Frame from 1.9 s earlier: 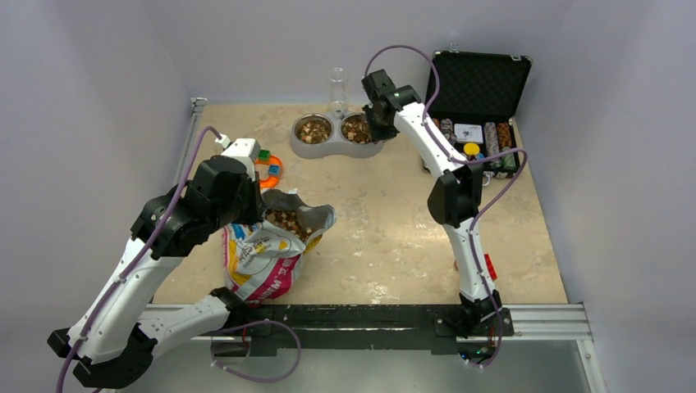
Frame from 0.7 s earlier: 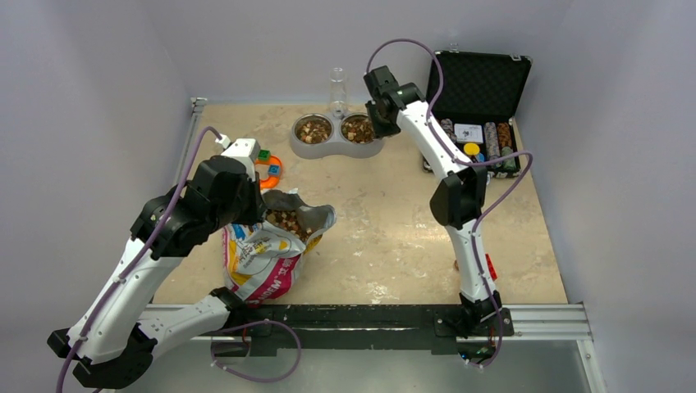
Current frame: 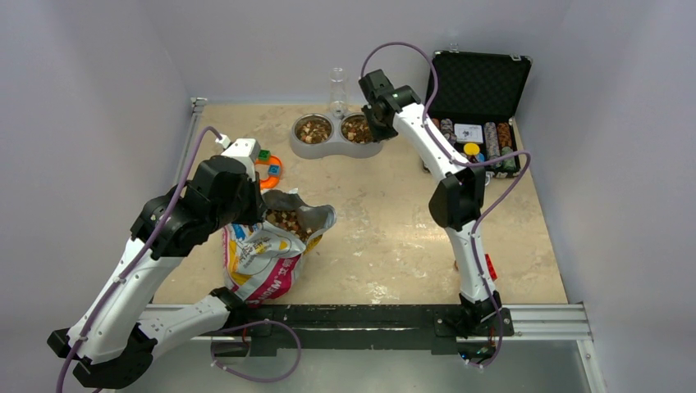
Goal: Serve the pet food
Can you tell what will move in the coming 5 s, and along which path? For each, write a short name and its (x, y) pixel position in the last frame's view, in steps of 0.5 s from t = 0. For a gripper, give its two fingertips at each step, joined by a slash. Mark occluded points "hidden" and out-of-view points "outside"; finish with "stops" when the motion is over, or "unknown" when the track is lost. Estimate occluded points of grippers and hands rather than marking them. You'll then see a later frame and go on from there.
metal scoop: hidden hidden hidden hidden hidden hidden (394, 114) (392, 187) (402, 218) (410, 223) (413, 226)
robot's right gripper: (380, 140)/(385, 139) (381, 140)/(386, 138) (381, 142)/(387, 140) (383, 144)/(388, 142) (386, 136)/(391, 134) (384, 142)/(389, 140) (394, 128)/(399, 130) (398, 227)/(401, 229) (412, 239)/(415, 241) (423, 215)/(444, 222) (324, 216)/(341, 196)

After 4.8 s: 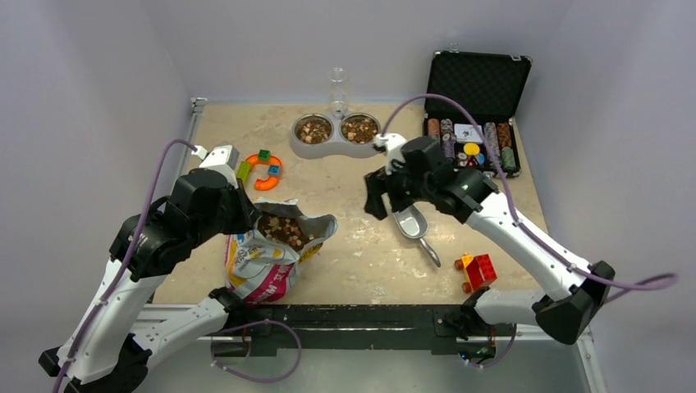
printed pet food bag: (273, 250) (274, 250) (288, 252) (333, 232) (325, 230) (326, 228) (328, 226) (326, 227) stops
robot's left gripper: (260, 212)/(260, 212) (260, 214)/(260, 214) (285, 215)/(285, 215) (315, 201)/(330, 204) (321, 200)/(348, 214) (306, 204)/(335, 217) (305, 235)/(315, 241) (317, 237)/(334, 246) (328, 237)/(328, 237) (307, 242)/(307, 242) (305, 243)/(305, 243)
robot's right gripper: (366, 208)/(387, 195) (296, 222)/(308, 207) (322, 209)/(322, 209) (343, 182)/(343, 182) (322, 171)/(322, 171) (331, 170)/(331, 170) (339, 170)/(339, 170) (340, 167)/(340, 167) (337, 151)/(343, 153) (356, 142)/(362, 133) (333, 166)/(327, 153)

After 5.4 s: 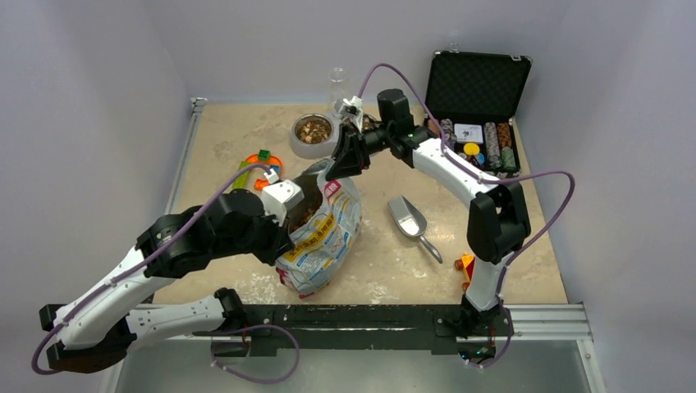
robot's left gripper: (293, 244)/(293, 244) (270, 243)/(275, 247) (277, 174)/(311, 194) (318, 202)/(342, 222) (318, 212)/(326, 219) (317, 220)/(331, 232) (295, 241)/(301, 245) (288, 231)/(288, 231) (284, 215)/(284, 215) (284, 215)/(284, 215) (265, 181)/(290, 181)
robot's right gripper: (326, 178)/(324, 174) (346, 187)/(346, 187) (357, 186)/(357, 186) (360, 188)/(360, 187) (350, 202)/(353, 179) (354, 207)/(354, 195) (361, 205)/(361, 205) (356, 206)/(356, 190) (357, 188)/(357, 188) (363, 200)/(363, 200) (368, 188)/(368, 188)

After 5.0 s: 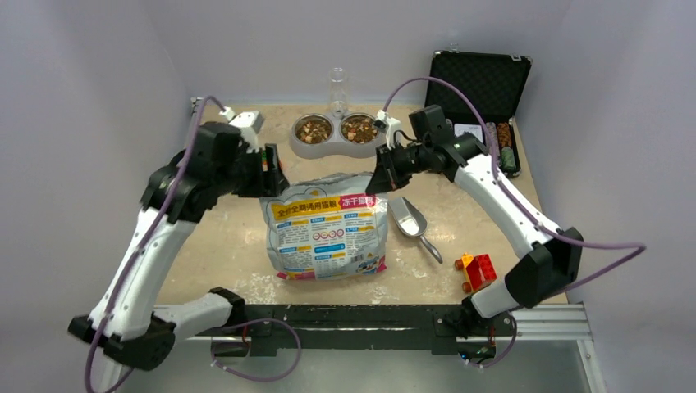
printed pet food bag: (326, 227) (327, 229) (326, 227) (325, 231) (325, 234) (326, 236) (326, 237) (327, 245) (325, 250) stops
robot's left gripper: (263, 183)/(287, 183) (262, 203)/(284, 203) (270, 202)/(276, 203) (263, 194)/(269, 193) (261, 194)/(262, 194) (296, 168)/(308, 175) (345, 196)/(352, 213) (350, 216)/(350, 216) (345, 227)/(347, 233) (330, 226)/(339, 250) (328, 239)/(328, 239)
robot's right gripper: (368, 190)/(368, 190) (370, 194)/(370, 193) (372, 200)/(376, 194) (369, 196)/(376, 186) (379, 195)/(379, 195) (380, 198)/(381, 197) (383, 195)/(386, 190) (384, 224)/(392, 191) (366, 233)/(363, 203) (368, 216)/(368, 216) (357, 239)/(353, 204)

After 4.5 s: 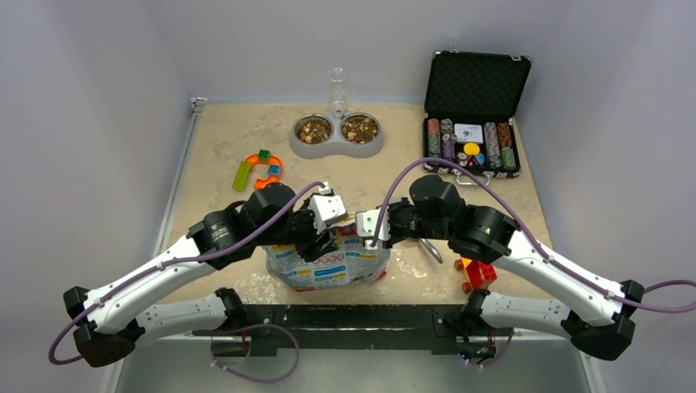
printed pet food bag: (326, 252) (323, 254) (321, 256) (321, 257) (323, 257) (324, 258) (322, 260) (320, 262) (318, 265) stops
robot's left gripper: (330, 227)/(337, 246) (327, 239)/(327, 239) (307, 229)/(319, 252) (262, 198)/(287, 216) (300, 220)/(317, 243) (315, 225)/(325, 245) (322, 244)/(322, 244) (308, 242)/(315, 258) (286, 250)/(292, 261) (281, 253)/(281, 253) (274, 256)/(274, 256)
robot's right gripper: (368, 216)/(368, 216) (355, 239)/(351, 206) (358, 244)/(352, 209) (332, 249)/(324, 215) (333, 238)/(332, 233) (339, 238)/(338, 235) (355, 243)/(349, 217) (364, 248)/(359, 224) (368, 246)/(366, 231) (368, 247)/(364, 221) (315, 244)/(308, 222)

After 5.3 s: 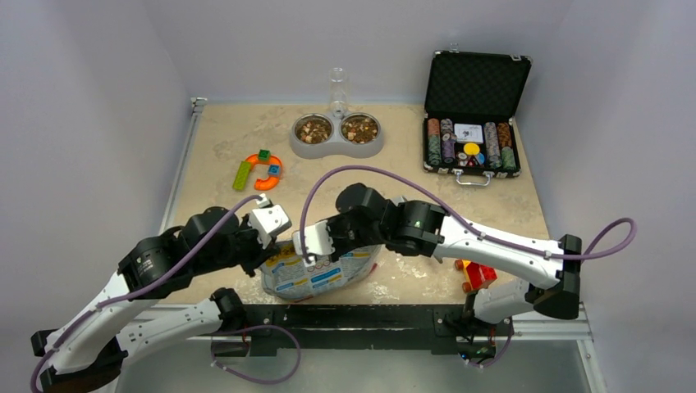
printed pet food bag: (319, 265) (332, 253) (334, 247) (333, 245) (325, 243) (325, 243) (324, 243) (324, 242) (326, 239) stops
robot's left gripper: (279, 247)/(279, 247) (292, 238)/(292, 238) (293, 222)/(293, 222) (291, 223)/(291, 223) (278, 234)/(278, 234) (273, 231)/(277, 236) (267, 234)/(269, 236) (266, 235)/(267, 235) (269, 222)/(269, 222) (248, 212)/(270, 217) (257, 219)/(271, 200)
robot's right gripper: (323, 230)/(323, 230) (342, 220)/(342, 220) (355, 204)/(355, 204) (365, 202)/(365, 202) (394, 199)/(416, 166) (374, 206)/(383, 179) (368, 200)/(371, 183) (365, 195)/(365, 192) (378, 198)/(378, 198) (382, 196)/(382, 195) (376, 194)/(377, 194)

